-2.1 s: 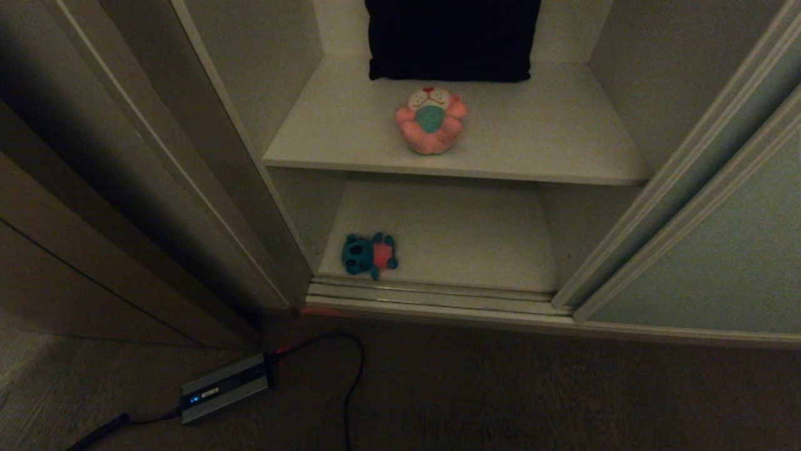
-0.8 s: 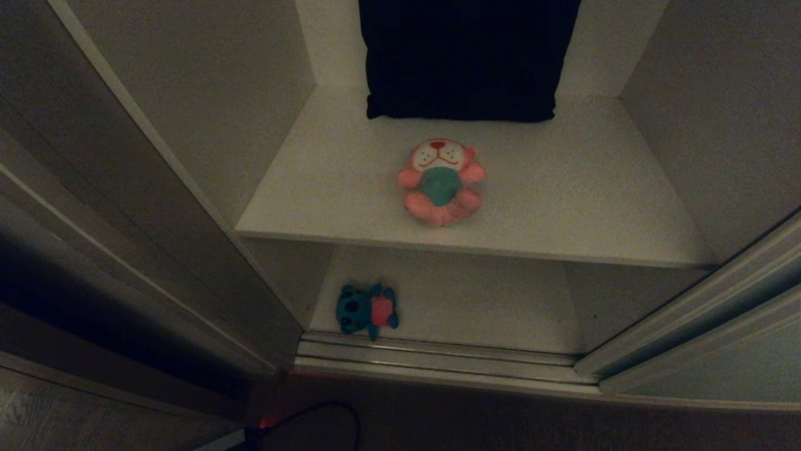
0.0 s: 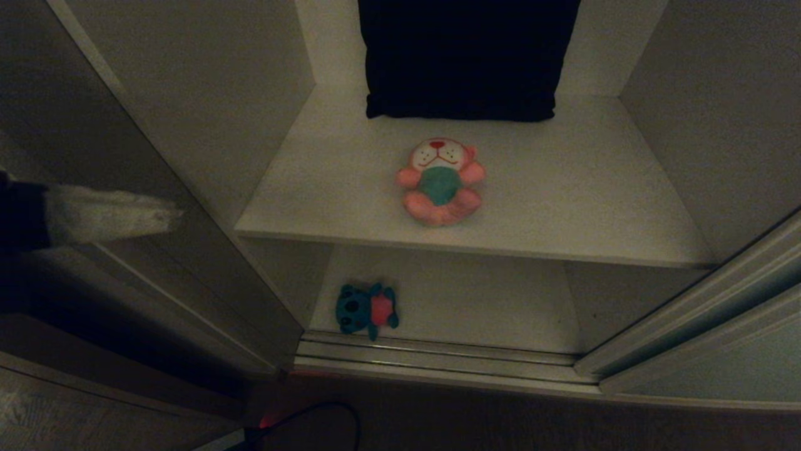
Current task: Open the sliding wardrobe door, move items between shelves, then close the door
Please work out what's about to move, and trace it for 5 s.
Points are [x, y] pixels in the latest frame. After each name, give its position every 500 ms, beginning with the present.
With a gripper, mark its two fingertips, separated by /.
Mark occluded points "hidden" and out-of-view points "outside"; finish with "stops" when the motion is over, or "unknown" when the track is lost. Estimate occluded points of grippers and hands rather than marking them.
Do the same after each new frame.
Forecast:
pink panther plush toy: [441, 182] [441, 182] [441, 182] [442, 181] [443, 178] [436, 170] [419, 154] [340, 125] [168, 175] [36, 361] [45, 430]
left gripper: [182, 214]/[175, 223] [333, 154]/[328, 162] [411, 165]/[397, 172] [445, 176]/[425, 181] [458, 189]/[438, 190] [445, 180]/[433, 182] [425, 160]/[415, 165] [341, 138]/[333, 149] [153, 224]/[150, 240] [0, 432]/[0, 447] outside

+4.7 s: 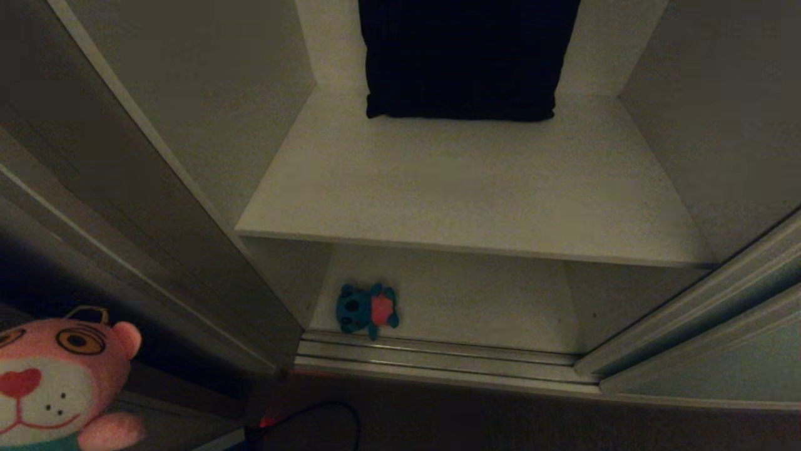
pink panther plush toy: [38, 420] [50, 438] stops
pale green sliding wardrobe door: [738, 363] [738, 363] [738, 363] [736, 336] [733, 309] [731, 289] [732, 284] [733, 279] [736, 278] [736, 272] [736, 265]

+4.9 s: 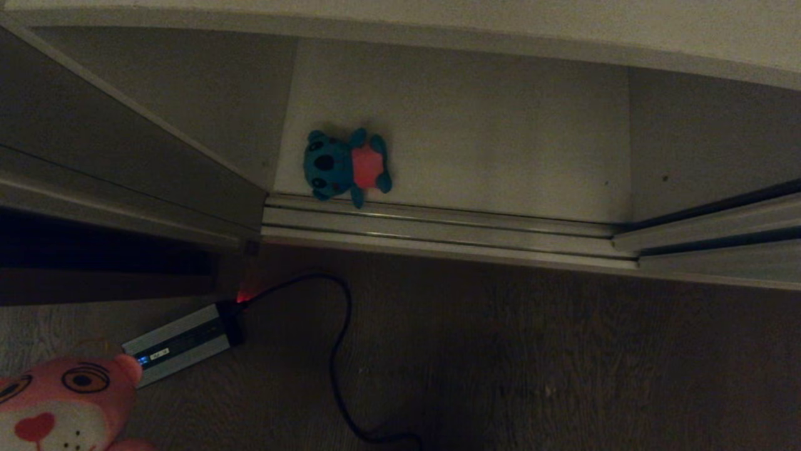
pink panther plush toy: [48, 438] [56, 437] [67, 420] [145, 369] [290, 316] [381, 207] [413, 171] [418, 160] [420, 153] [422, 146] [422, 145]
left gripper: outside outside outside outside [268, 347]/[265, 359] [372, 229]/[366, 235] [412, 194]/[406, 198] [414, 173]/[405, 179] [411, 153]/[399, 162] [408, 133]/[393, 144] outside

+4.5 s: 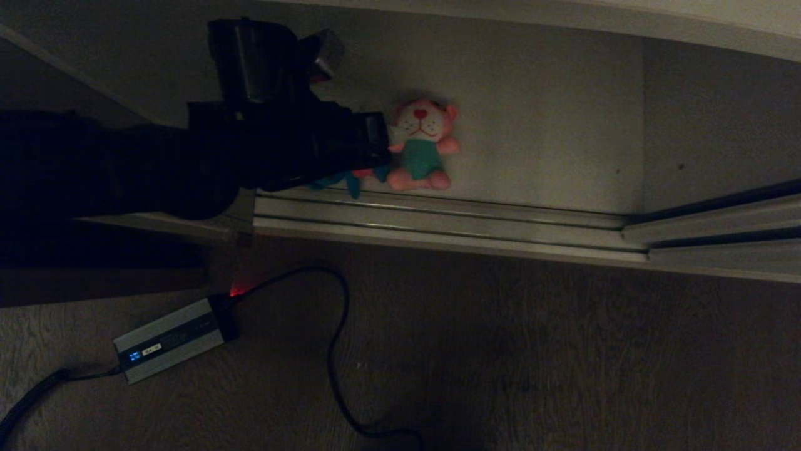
pink panther plush toy: [422, 145] [422, 145] [422, 145] [422, 145] [422, 148] [421, 162] [419, 187] [419, 210] [418, 230] [418, 249] [418, 262]
pale green sliding wardrobe door: [738, 262] [738, 262] [738, 262] [738, 262] [738, 262] [737, 267] [735, 274] [733, 279] [733, 280] stops

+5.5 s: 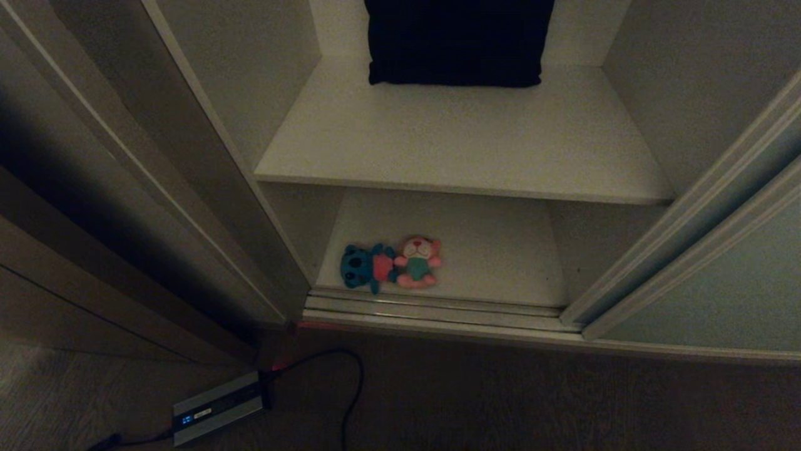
pale green sliding wardrobe door: [731, 286] [731, 289] [731, 291] [731, 291] [731, 291] [731, 291] [731, 291] [731, 291] [730, 288] [726, 278] [714, 254]

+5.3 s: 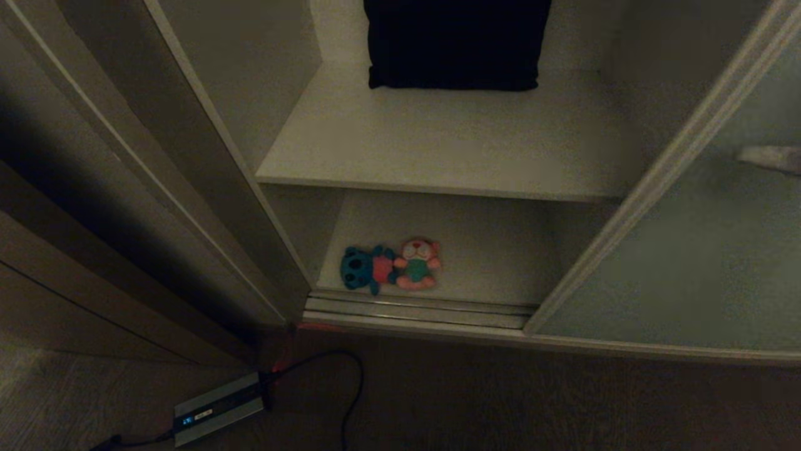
pale green sliding wardrobe door: [701, 228] [675, 200] [652, 187] [629, 178] [610, 173] [601, 173] [597, 173] [597, 173] [590, 171] [579, 169] [549, 163]
right gripper: [741, 152]/[738, 158] [677, 190]/[677, 199] outside outside outside outside outside outside outside outside outside

